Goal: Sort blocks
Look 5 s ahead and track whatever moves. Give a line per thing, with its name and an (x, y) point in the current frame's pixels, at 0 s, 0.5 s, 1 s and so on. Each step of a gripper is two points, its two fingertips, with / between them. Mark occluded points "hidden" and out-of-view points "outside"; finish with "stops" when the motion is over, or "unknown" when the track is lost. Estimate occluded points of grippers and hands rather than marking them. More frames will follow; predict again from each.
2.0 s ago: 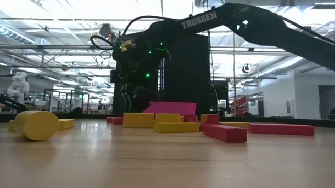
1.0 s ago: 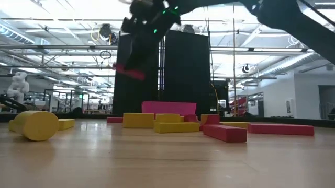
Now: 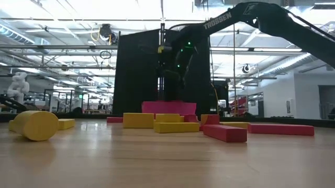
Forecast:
robot's right gripper: (168, 103)/(169, 104) (168, 101)/(172, 101) (136, 73)/(136, 73) (125, 98)/(125, 99) (115, 99)/(115, 99) (116, 102)/(116, 102) (113, 117)/(113, 117) (122, 119)/(122, 119) (139, 95)/(139, 95) (159, 101)/(159, 101) (150, 96)/(150, 96)

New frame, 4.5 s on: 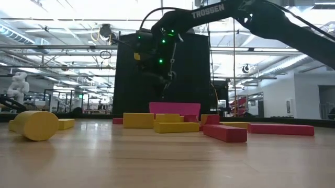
robot's right gripper: (159, 101)/(159, 101) (150, 96)/(150, 96) (124, 99)/(124, 99) (128, 123)/(128, 123) (168, 127)/(168, 127) (165, 102)/(165, 102) (166, 102)/(168, 102) (160, 101)/(162, 102) (157, 107)/(164, 107) (160, 121)/(168, 119) (159, 121)/(167, 119)

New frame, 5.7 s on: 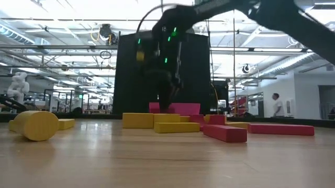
red rectangular block: (163, 111) (173, 93) hidden hidden hidden hidden hidden hidden hidden hidden hidden
robot's right gripper: (166, 112)/(167, 112) (173, 80)/(174, 80) (186, 99)/(187, 99) (180, 98)/(185, 98) (181, 75)/(178, 78) (200, 114)/(194, 116) (190, 120)/(182, 120) (191, 133)/(188, 132) (174, 102)/(173, 102) (166, 69)/(168, 69) (183, 98)/(185, 99)

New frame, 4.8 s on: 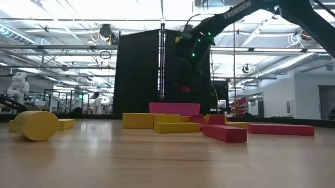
long red block: hidden hidden hidden hidden hidden hidden hidden hidden (207, 98) (183, 83) (178, 97)
robot's left gripper: outside outside outside outside (82, 0)/outside stops
robot's right gripper: (179, 87)/(181, 87) (183, 103)/(185, 103) (178, 89)/(184, 95) (198, 41)/(191, 63) (218, 86)/(218, 95) (211, 112)/(218, 118) (208, 124)/(217, 129) (215, 127)/(217, 128) (207, 101)/(209, 103) (175, 73)/(178, 74) (178, 103)/(180, 103)

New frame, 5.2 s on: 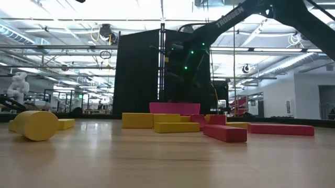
red notched block: hidden hidden hidden hidden hidden (168, 70) (181, 81) (184, 94) hidden hidden hidden
robot's right gripper: (174, 103)/(178, 103) (177, 75)/(179, 81) (182, 92)/(175, 95) (187, 128)/(182, 129) (185, 131)/(183, 130) (178, 88)/(176, 88) (188, 87)/(190, 86) (189, 101)/(191, 101) (187, 98)/(191, 101) (146, 71)/(154, 75) (138, 102)/(151, 104)

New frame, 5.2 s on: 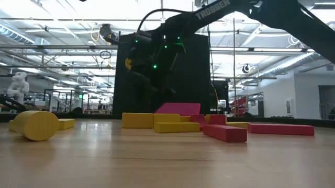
red rectangular block: hidden hidden (144, 107) (161, 93) hidden hidden hidden hidden hidden hidden hidden
robot's left gripper: outside outside (84, 8)/outside (85, 8)/outside (91, 10)/outside (91, 10)/outside (91, 10)/outside (92, 10)/outside stops
robot's right gripper: (137, 115)/(150, 117) (145, 134)/(156, 132) (151, 124)/(154, 124) (155, 75)/(158, 76) (180, 99)/(182, 99) (177, 99)/(184, 99) (203, 37)/(200, 49) (254, 76)/(252, 85) (276, 122)/(268, 127) (281, 147)/(269, 146) (272, 147)/(268, 145)

